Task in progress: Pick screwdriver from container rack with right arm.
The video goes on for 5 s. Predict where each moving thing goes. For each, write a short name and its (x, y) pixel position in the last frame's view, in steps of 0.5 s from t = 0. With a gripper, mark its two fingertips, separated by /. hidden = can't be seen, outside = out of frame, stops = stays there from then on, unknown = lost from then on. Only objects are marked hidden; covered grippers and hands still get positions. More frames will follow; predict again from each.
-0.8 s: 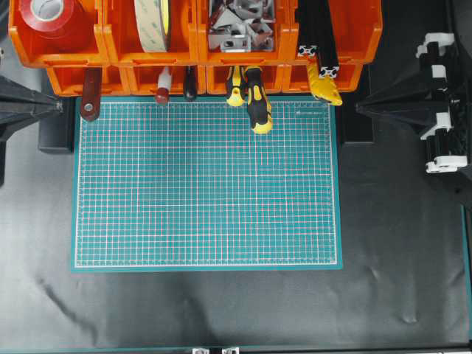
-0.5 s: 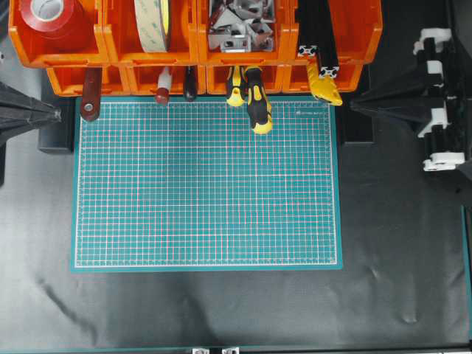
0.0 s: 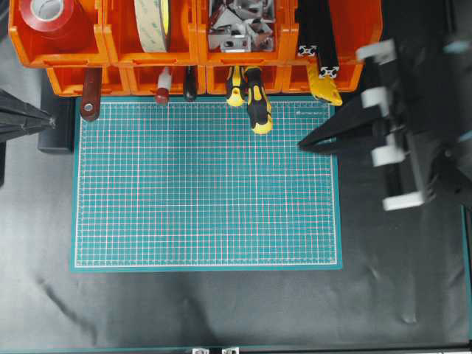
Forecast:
large yellow and black screwdriver: (256, 86) (256, 86) (256, 86) (256, 86) (256, 86) (257, 86) (262, 90) (267, 93) (278, 100) (310, 128) (300, 181)
robot's left gripper: (59, 117)/(58, 124) (57, 124)/(56, 130) (49, 123)/(48, 129) (53, 124)/(52, 131) (55, 125)/(53, 132) (55, 126)/(54, 132) (53, 125)/(52, 132) (47, 126)/(45, 132) (29, 122)/(28, 128) (29, 120)/(27, 126) (24, 120)/(22, 126)
robot's right gripper: (307, 150)/(305, 140) (268, 138)/(267, 129) (279, 141)/(278, 133) (280, 171)/(268, 131) (261, 151)/(260, 111) (257, 135)/(257, 96) (259, 129)/(259, 105) (264, 121)/(267, 98) (286, 142)/(291, 120) (331, 173)/(340, 155) (333, 242)/(344, 229)

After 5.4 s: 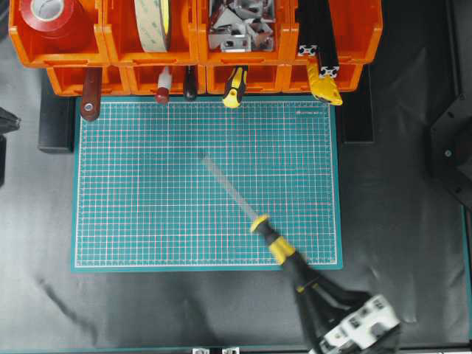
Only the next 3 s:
large yellow and black screwdriver: (260, 225) (232, 200) (209, 179) (207, 182) (202, 186) (188, 204) (173, 221)
robot's left gripper: (24, 119)/(22, 125) (28, 130)/(26, 135) stops
robot's right gripper: (292, 282)/(298, 271) (236, 234)/(238, 218) (228, 227)/(228, 209) (227, 233)/(226, 214) (227, 241)/(224, 217) (217, 237)/(220, 210) (226, 256)/(231, 208)

